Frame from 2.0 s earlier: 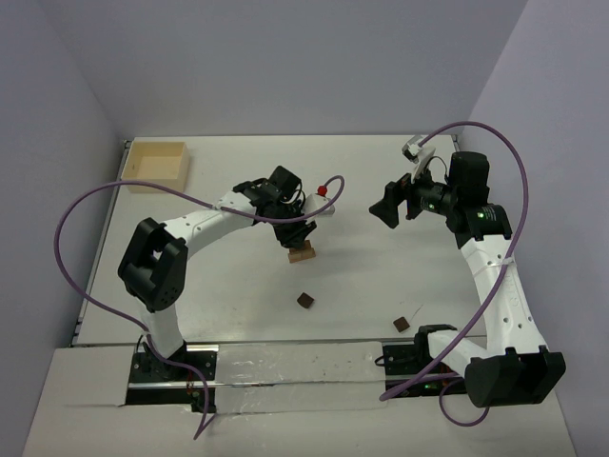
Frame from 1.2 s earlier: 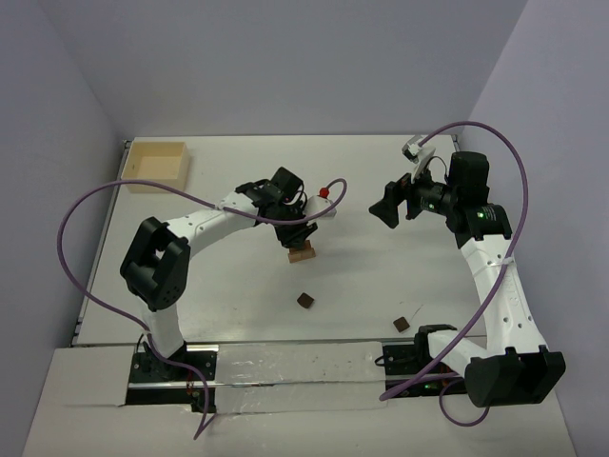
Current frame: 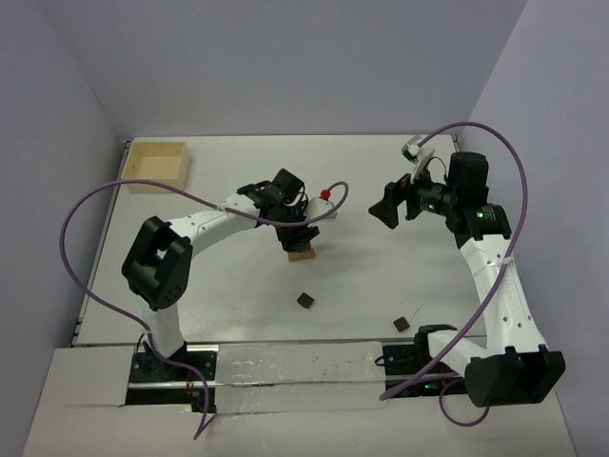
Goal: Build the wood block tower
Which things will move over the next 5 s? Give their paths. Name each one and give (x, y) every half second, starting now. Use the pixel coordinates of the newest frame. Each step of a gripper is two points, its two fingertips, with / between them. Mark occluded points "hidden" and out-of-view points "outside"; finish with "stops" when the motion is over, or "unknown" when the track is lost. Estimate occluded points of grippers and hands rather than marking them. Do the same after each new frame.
robot's left gripper: (298, 236)/(303, 251) (300, 192)/(310, 222) (343, 242)/(359, 265) (372, 267)/(383, 291) (394, 306)/(401, 327) (404, 306)/(411, 327) (400, 311)/(407, 330) (399, 314)/(403, 324) (343, 272)/(346, 281) (297, 237)/(299, 246) (284, 229)/(285, 239)
robot's right gripper: (370, 208)/(392, 189) (381, 198)/(406, 183) (401, 181)/(426, 175) (400, 180)/(423, 170) (400, 181)/(424, 168) (402, 181)/(427, 169) (402, 182)/(427, 170) (402, 182)/(427, 170) (402, 182)/(427, 170) (396, 182)/(418, 172) (387, 185)/(410, 174)

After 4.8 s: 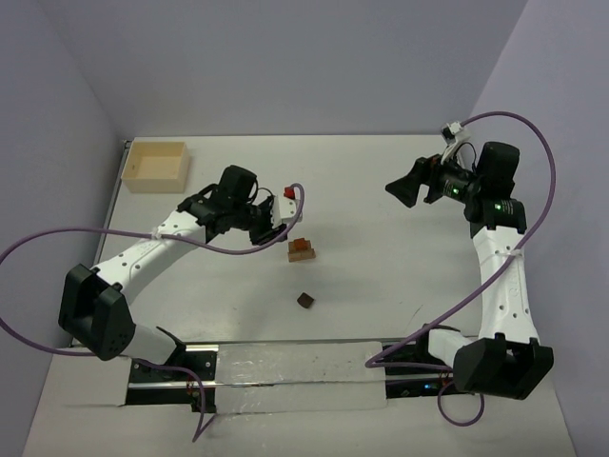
robot's left gripper: (284, 229)/(285, 239) (288, 232)/(290, 241) (298, 231)/(300, 240) (300, 233)/(302, 242) (302, 234)/(303, 243) (302, 235)/(304, 243) (302, 236)/(304, 244) (302, 236)/(304, 245) (302, 237)/(303, 246) (301, 232)/(304, 252) (298, 221)/(303, 248)

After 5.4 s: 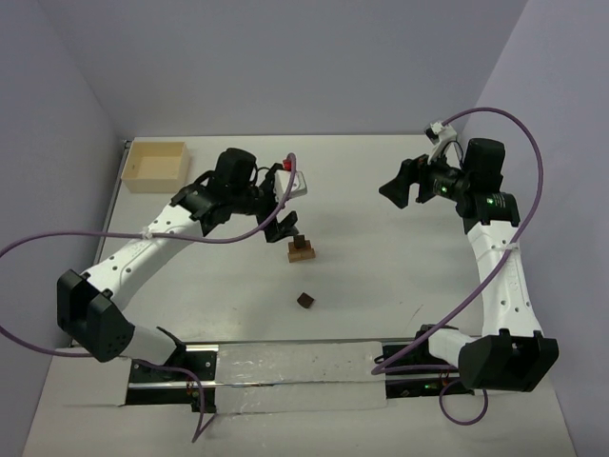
dark brown square wood block: (305, 301) hidden hidden hidden hidden hidden hidden (265, 173) (267, 181) (270, 189) (272, 192)
robot's left gripper: (290, 201)/(299, 232) (301, 283)/(308, 312) (305, 289)/(315, 306) (301, 293)/(313, 311) (303, 298)/(311, 309) (315, 280)/(322, 290) (294, 180)/(295, 183) (270, 174)/(263, 170) (272, 188)/(265, 182) (275, 193)/(269, 187) (276, 194)/(269, 188)
robot's right gripper: (380, 188)/(404, 176) (383, 190)/(408, 178) (385, 191)/(412, 178) (385, 191)/(412, 178) (386, 192)/(412, 177) (385, 194)/(412, 179) (370, 167)/(393, 144) (325, 181)/(334, 153) (286, 209)/(286, 174) (277, 206)/(278, 171) (273, 206)/(274, 177)

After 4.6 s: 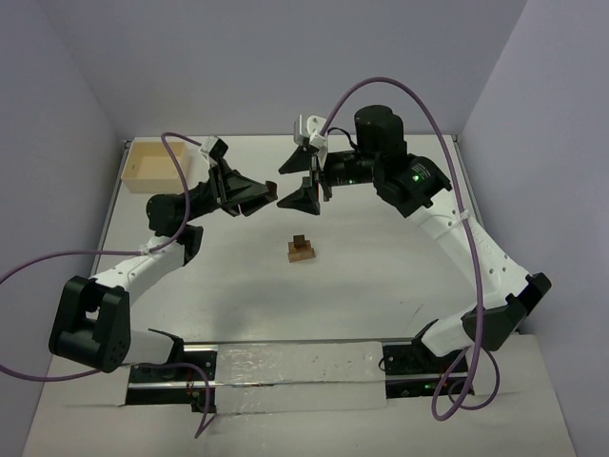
dark brown square wood block: (271, 190) (272, 192) (273, 192) (273, 192) (274, 192) (288, 202) hidden hidden hidden hidden hidden
robot's left gripper: (276, 194)/(269, 187) (277, 195)/(270, 189) (278, 196)/(271, 190) (278, 196)/(271, 190) (282, 200)/(267, 188) (254, 190)/(245, 183) (207, 173)/(222, 170) (193, 177)/(204, 174) (191, 178)/(200, 174) stops
robot's right gripper: (276, 204)/(278, 172) (273, 206)/(274, 177) (271, 203)/(272, 181) (271, 199)/(271, 185) (271, 198)/(272, 184) (286, 209)/(286, 195) (308, 218)/(307, 205) (305, 219)/(305, 209) (299, 230)/(298, 220) (302, 241)/(301, 231) (300, 243)/(300, 232)

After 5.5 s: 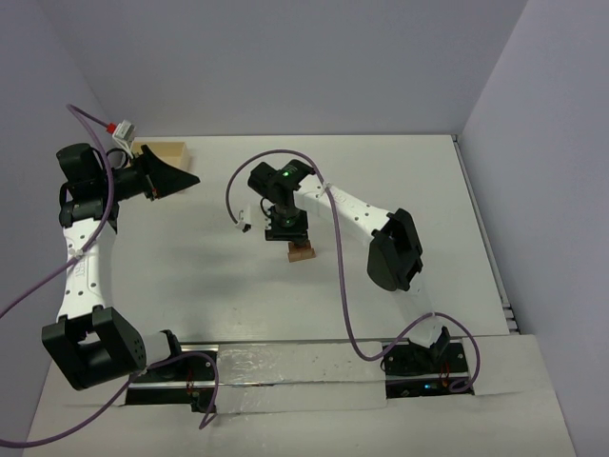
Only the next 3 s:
robot's left gripper: (192, 181)/(198, 177) (192, 181)/(198, 178) (192, 182)/(198, 178) (192, 182)/(198, 179) (192, 182)/(198, 179) (191, 182)/(198, 179) (192, 183)/(216, 183)
robot's right gripper: (301, 243)/(300, 233) (302, 243)/(301, 232) (300, 245)/(299, 234) (300, 245)/(299, 234) (300, 248)/(298, 231) (296, 250)/(292, 220) (329, 197)/(342, 167)

